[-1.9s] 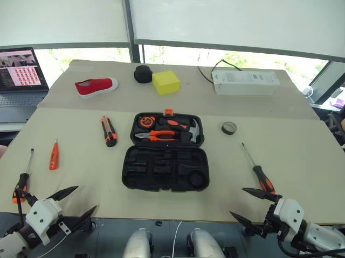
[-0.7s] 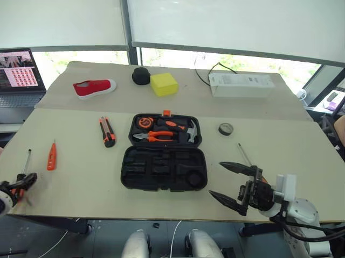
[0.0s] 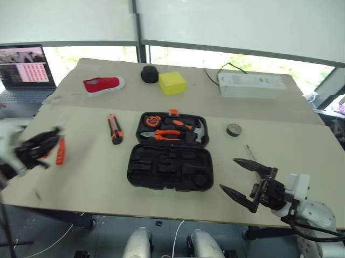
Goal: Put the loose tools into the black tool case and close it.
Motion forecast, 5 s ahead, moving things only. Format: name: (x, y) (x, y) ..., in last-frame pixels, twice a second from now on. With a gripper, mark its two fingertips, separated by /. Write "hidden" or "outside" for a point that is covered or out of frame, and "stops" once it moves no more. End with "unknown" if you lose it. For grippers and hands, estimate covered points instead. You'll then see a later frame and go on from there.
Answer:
black and orange flathead screwdriver: (51, 144) (158, 147) (158, 151) (162, 147) (162, 148) (164, 149) (162, 149) (161, 149) (163, 149) (156, 150) (160, 148)
black and orange Phillips screwdriver: (265, 176) (263, 174) (268, 176) (270, 176) (269, 176) (269, 176) (266, 174) (264, 173) (267, 174) (223, 147) (185, 150)
orange voltage tester pen: (61, 151) (55, 153) (62, 150) (64, 148) (64, 149) (66, 150) (62, 153) (61, 154) (61, 153) (53, 157) (56, 153)
orange and black utility knife: (115, 130) (110, 129) (116, 127) (118, 126) (118, 127) (118, 128) (115, 130) (113, 131) (115, 130) (108, 132) (111, 129)
roll of black tape: (234, 130) (231, 127) (237, 128) (239, 129) (238, 129) (237, 129) (233, 128) (231, 128) (233, 128) (227, 126) (232, 126)
left gripper: (58, 128)/(60, 136) (160, 145)/(160, 149) (160, 149)/(160, 153) (166, 144)/(166, 148) (167, 144)/(167, 147) (168, 146)/(168, 152) (146, 155)/(148, 173) (136, 160)/(137, 189) (144, 162)/(146, 194) (127, 157)/(136, 183) (106, 164)/(120, 185)
right gripper: (233, 159)/(219, 184) (251, 149)/(234, 169) (239, 144)/(226, 167) (235, 150)/(223, 172) (234, 153)/(222, 175) (242, 159)/(229, 177) (277, 177)/(258, 190) (295, 175)/(274, 186) (275, 173)/(266, 180) (228, 145)/(225, 155) (183, 148)/(183, 154)

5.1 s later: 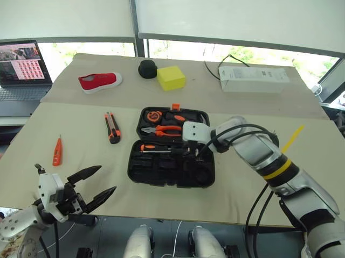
black and orange Phillips screwdriver: (178, 152) (179, 154) (180, 155) (181, 156) (182, 156) (180, 156) (182, 156) (181, 157) (182, 157) (184, 157) (187, 157)
orange voltage tester pen: (58, 152) (56, 153) (55, 154) (56, 154) (55, 154) (53, 155) (56, 154) (53, 155) (99, 155) (146, 155) (155, 157)
left gripper: (101, 166)/(116, 187) (103, 163)/(118, 184) (103, 161)/(118, 182) (104, 160)/(119, 181) (90, 162)/(109, 179) (9, 198)/(39, 194) (19, 171)/(46, 163) (50, 153)/(66, 149) (95, 151)/(103, 154) (141, 150)/(140, 159) (153, 154)/(152, 160)
right gripper: (175, 150)/(175, 155) (175, 151)/(175, 156) (175, 152)/(175, 157) (175, 152)/(175, 157) (172, 144)/(172, 149) (215, 138)/(208, 164) (215, 135)/(211, 167) (204, 135)/(201, 165) (219, 143)/(215, 172) (233, 151)/(228, 178) (228, 152)/(221, 179)

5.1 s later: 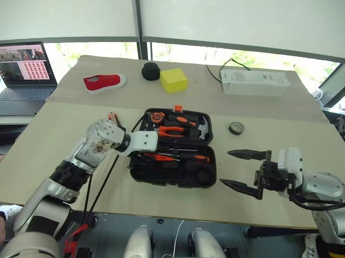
orange voltage tester pen: (157, 157) (153, 159) (154, 159) (155, 160) (153, 160) (150, 161) (153, 160) (152, 160) (152, 160) (152, 160) (155, 160)
orange and black utility knife: (116, 127) (112, 128) (113, 128) (115, 128) (112, 129) (109, 131) (113, 130) (113, 130) (112, 129) (118, 133) (160, 171)
roll of black tape: (236, 128) (233, 127) (234, 127) (235, 128) (232, 127) (229, 126) (233, 128) (232, 128) (231, 127) (231, 127) (235, 128)
left gripper: (155, 155)/(154, 161) (152, 156)/(152, 162) (156, 156)/(155, 159) (159, 154)/(158, 157) (133, 151)/(137, 157) (106, 147)/(116, 156) (61, 162)/(82, 164) (99, 131)/(112, 128) (109, 130)/(122, 130) (113, 136)/(122, 139) (153, 166)/(152, 180)
right gripper: (227, 152)/(219, 180) (226, 152)/(219, 179) (226, 153)/(219, 180) (226, 153)/(218, 180) (229, 149)/(221, 175) (233, 146)/(223, 171) (237, 145)/(226, 169) (235, 133)/(225, 157) (233, 135)/(223, 159) (234, 143)/(224, 167) (240, 162)/(232, 188)

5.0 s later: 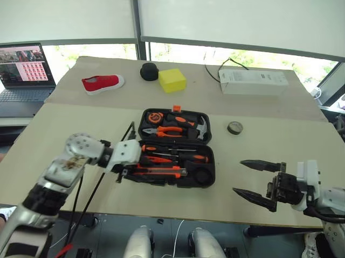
roll of black tape: (235, 128) (234, 127) (234, 128) (236, 129) (234, 129) (232, 128) (229, 127) (231, 127) (226, 121) (216, 137) (205, 168)
left gripper: (153, 166)/(152, 180) (158, 169)/(156, 178) (169, 172)/(167, 175) (167, 167)/(166, 170) (168, 165)/(167, 168) (151, 155)/(153, 163) (119, 142)/(130, 160) (128, 137)/(139, 154) (131, 139)/(141, 160) (133, 149)/(140, 173) (135, 162)/(139, 188)
right gripper: (240, 162)/(232, 188) (238, 162)/(230, 188) (237, 159)/(228, 184) (236, 158)/(226, 182) (242, 157)/(230, 180) (255, 147)/(240, 165) (264, 125)/(246, 138) (233, 123)/(222, 136) (223, 121)/(217, 130) (213, 139)/(210, 144) (203, 172)/(199, 178)

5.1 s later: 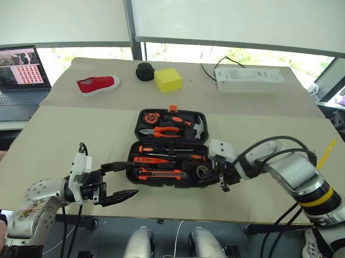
black and orange flathead screwdriver: (160, 149) (162, 150) (161, 150) (159, 152) (159, 159) (160, 164) (161, 164) (162, 163) (161, 161) hidden hidden
black and orange Phillips screwdriver: (183, 157) (185, 158) (185, 158) (183, 160) (184, 169) (185, 174) (186, 174) (186, 173) (186, 170) hidden hidden
orange voltage tester pen: (151, 160) (153, 161) (153, 161) (150, 163) (150, 171) (150, 177) (151, 176) (152, 175) (152, 174) hidden hidden
orange and black utility knife: (161, 174) (163, 175) (162, 175) (159, 178) (159, 188) (160, 194) (161, 193) (162, 192) (163, 190) hidden hidden
roll of black tape: (204, 172) (203, 174) (202, 176) (199, 179) (201, 189) (203, 195) (204, 196) (205, 194) (205, 189) (200, 190) hidden
black tool case: (170, 149) (172, 150) (172, 150) (169, 152) (170, 160) (171, 165) (172, 164) (173, 162) (173, 155) (168, 165) (167, 180)
left gripper: (135, 164)/(139, 190) (121, 154)/(128, 174) (108, 138)/(116, 145) (134, 140)/(135, 142) (125, 146)/(131, 152) (124, 147)/(130, 154) (139, 142)/(139, 146) (140, 140)/(140, 144) (135, 136)/(135, 139) (120, 150)/(124, 156) (113, 155)/(117, 160)
right gripper: (201, 176)/(198, 183) (207, 170)/(205, 175) (212, 154)/(211, 157) (208, 150)/(208, 152) (219, 151)/(216, 159) (223, 149)/(220, 159) (213, 145)/(213, 149) (213, 141)/(212, 145) (210, 138)/(210, 140) (214, 150)/(212, 157) (219, 180)/(218, 186)

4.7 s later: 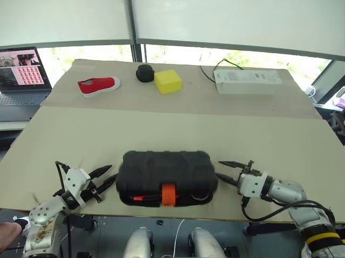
black tool case: (167, 178) (166, 181) (165, 169) (163, 157) (162, 151) (159, 152) stops
left gripper: (112, 165)/(119, 174) (114, 146)/(115, 147) (118, 142)/(119, 144) (122, 139)/(123, 141) (148, 138)/(149, 141) (162, 142)/(163, 144) (162, 143)/(162, 145) stops
right gripper: (218, 162)/(215, 173) (220, 196)/(220, 198) (211, 185)/(211, 187) (202, 175)/(202, 177) (191, 168)/(190, 170) (186, 164)/(185, 166) (185, 159)/(185, 161) (190, 165)/(189, 167) (186, 165)/(185, 167) (182, 165)/(181, 167) (179, 164)/(179, 166)

